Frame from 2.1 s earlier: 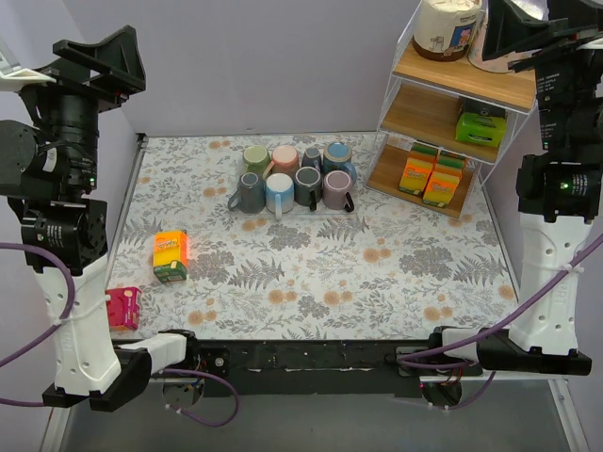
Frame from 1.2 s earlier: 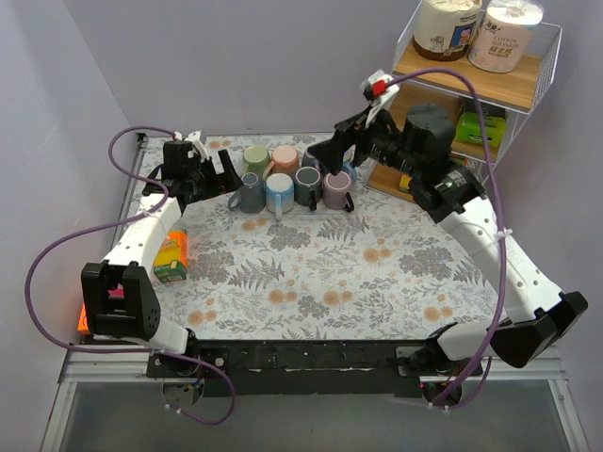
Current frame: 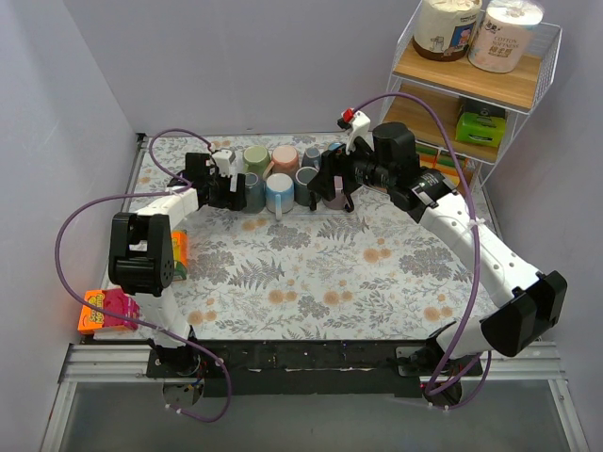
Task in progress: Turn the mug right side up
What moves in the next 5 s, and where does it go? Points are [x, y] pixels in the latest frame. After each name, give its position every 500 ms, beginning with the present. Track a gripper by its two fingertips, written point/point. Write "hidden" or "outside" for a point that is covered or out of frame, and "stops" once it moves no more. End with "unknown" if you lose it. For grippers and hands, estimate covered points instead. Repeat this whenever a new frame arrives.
grey-blue faceted mug: [250, 193] [250, 193] [250, 193] [250, 193] [249, 192] [248, 188] [240, 152] [238, 125] [243, 122] stops
robot's left gripper: [222, 200]/[246, 204] [232, 194]/[248, 200] [239, 199]/[249, 203] [239, 200]/[248, 204] [240, 201]/[244, 202] [238, 198]/[242, 199] [235, 169]/[239, 168] [240, 145]/[241, 144] [246, 147]/[247, 146] stops
robot's right gripper: [307, 185]/[328, 172] [311, 194]/[331, 182] [316, 197]/[337, 187] [319, 198]/[340, 188] [322, 203]/[343, 194] [323, 205]/[346, 199] [303, 204]/[321, 196] [282, 180]/[287, 173] [266, 159]/[263, 155] [254, 158]/[252, 156] [249, 153]/[248, 154]

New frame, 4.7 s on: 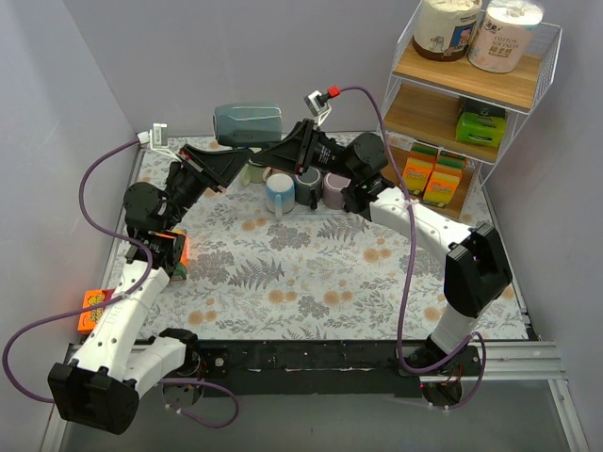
grey-blue faceted mug: [248, 126] [243, 124] [243, 127] [266, 135] [331, 142] [394, 193] [434, 232] [438, 236] stops
robot's left gripper: [250, 149]/[251, 149] [247, 145]/[249, 145] [243, 151]/[253, 152] [227, 165]/[247, 162] [213, 179]/[240, 163] [211, 186]/[241, 172] [234, 198]/[263, 187] stops
robot's right gripper: [253, 157]/[251, 156] [248, 153]/[248, 153] [245, 157]/[245, 158] [264, 160]/[264, 161] [335, 166]/[337, 167] [427, 217]/[430, 218] [431, 253]/[434, 255] [434, 252]/[437, 253] [439, 253]/[442, 254] [438, 251]/[445, 253] [436, 240]/[457, 246]

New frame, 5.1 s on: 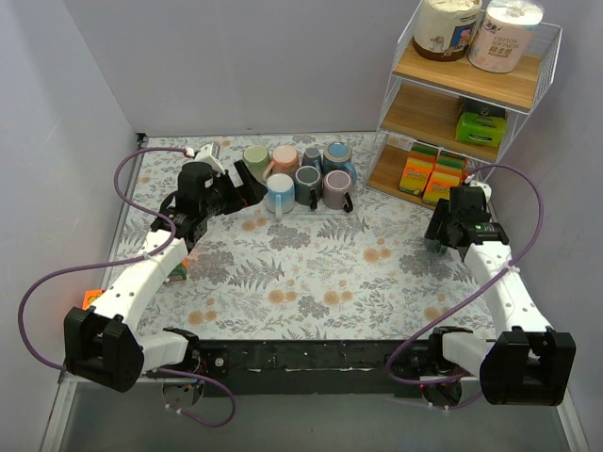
light blue and white mug: [280, 194] [280, 194] [280, 194] [280, 194] [280, 194] [285, 187] [298, 150] [317, 125] stops
robot's left gripper: [238, 198]/[267, 189] [250, 209]/[278, 204] [262, 211]/[290, 208] [271, 205]/[291, 204] [277, 203]/[281, 202] [279, 200]/[284, 199] [289, 166]/[293, 165] [309, 145]/[311, 144] stops
robot's right gripper: [436, 234]/[461, 242] [422, 203]/[448, 211] [369, 202]/[391, 201] [367, 202]/[388, 201] [368, 203]/[388, 202] [356, 209]/[376, 208] [332, 200]/[344, 199] [313, 179]/[315, 177] [322, 156]/[319, 153] [313, 154]/[313, 153] [310, 156]/[310, 156]

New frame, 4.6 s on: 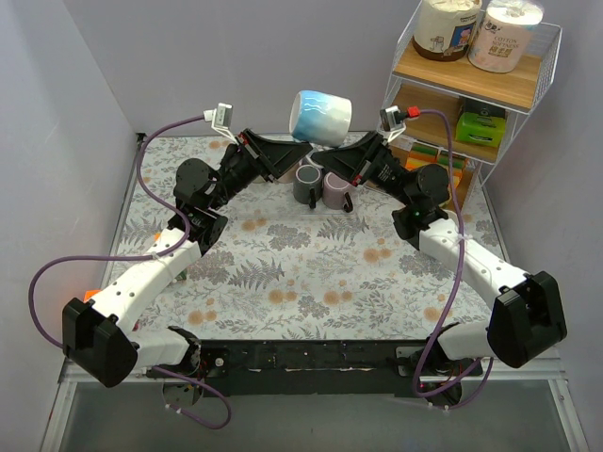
light blue and white mug: [320, 119] [318, 123] [329, 134] [361, 162] [389, 215] [402, 238] stops
robot's left gripper: [311, 145]/[311, 145] [308, 150]/[314, 150] [287, 166]/[308, 161] [250, 182]/[282, 174] [252, 184]/[285, 176] [256, 187]/[288, 179] [258, 189]/[290, 181] [258, 189]/[290, 181] [258, 190]/[290, 182] [264, 194]/[295, 187] [287, 204]/[317, 200]
robot's right gripper: [312, 154]/[312, 154] [309, 158]/[309, 158] [321, 155]/[321, 156] [358, 188]/[360, 189] [392, 244]/[395, 244] [405, 253]/[408, 253] [407, 260]/[410, 260] [407, 261]/[410, 262] [403, 260]/[413, 260] [392, 246]/[417, 246] [390, 213]/[420, 214]

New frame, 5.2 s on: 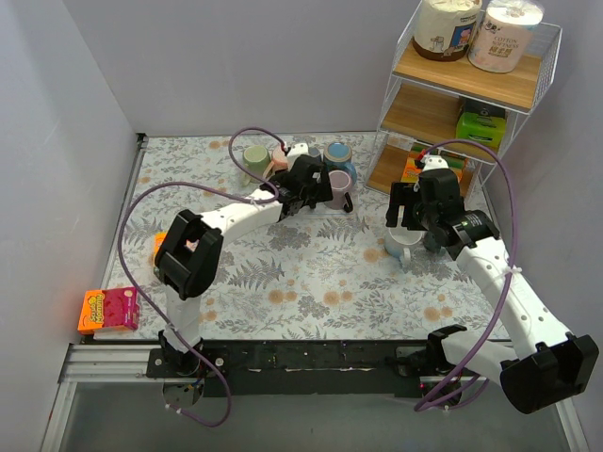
dark green mug with black handle: hidden hidden hidden [312, 179] [322, 152] [350, 121] [370, 117] [367, 123] [364, 125] [358, 127] [355, 142]
robot's left gripper: [298, 196]/[325, 191] [299, 199]/[317, 196] [305, 197]/[314, 196] [306, 198]/[310, 197] [310, 174]/[314, 173] [342, 140]/[344, 140] [357, 142]/[358, 142] [354, 152]/[355, 153] [352, 152]/[353, 153] [336, 155]/[346, 156] [284, 170]/[310, 164]
robot's right gripper: [388, 215]/[417, 216] [389, 219]/[418, 220] [391, 220]/[419, 221] [386, 223]/[414, 224] [358, 202]/[379, 200] [341, 175]/[348, 171] [352, 164]/[354, 155] [355, 162]/[355, 158] [354, 159]/[354, 159] [350, 157]/[350, 157] [352, 170]/[353, 171]

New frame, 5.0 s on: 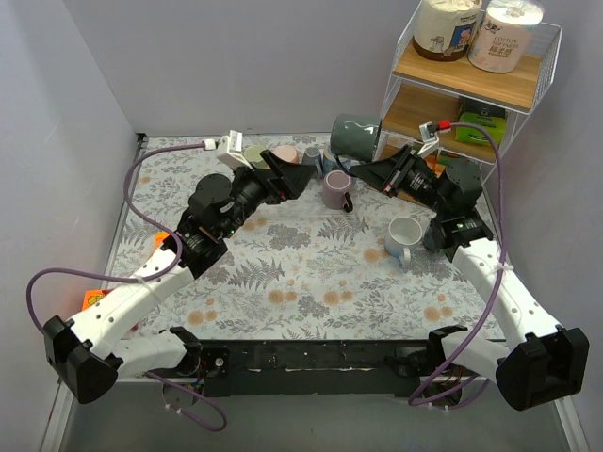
dark green mug with black handle: [355, 137] [356, 197] [357, 223] [358, 231] [359, 239] stops
robot's left gripper: [287, 170]/[313, 165] [258, 183]/[291, 171] [266, 188]/[299, 177] [266, 189]/[299, 179] [263, 188]/[297, 178] [265, 189]/[299, 181] [312, 189]/[343, 183] [333, 206]/[362, 202] [333, 202]/[354, 198] [338, 201]/[351, 198] [335, 207]/[340, 206]
robot's right gripper: [352, 167]/[352, 168] [363, 227]/[366, 228] [363, 256]/[366, 255] [368, 262]/[371, 261] [365, 263]/[368, 263] [347, 246]/[370, 244] [376, 211]/[400, 215] [392, 218]/[414, 224] [394, 219]/[417, 224] [395, 224]/[417, 228] [394, 226]/[415, 230]

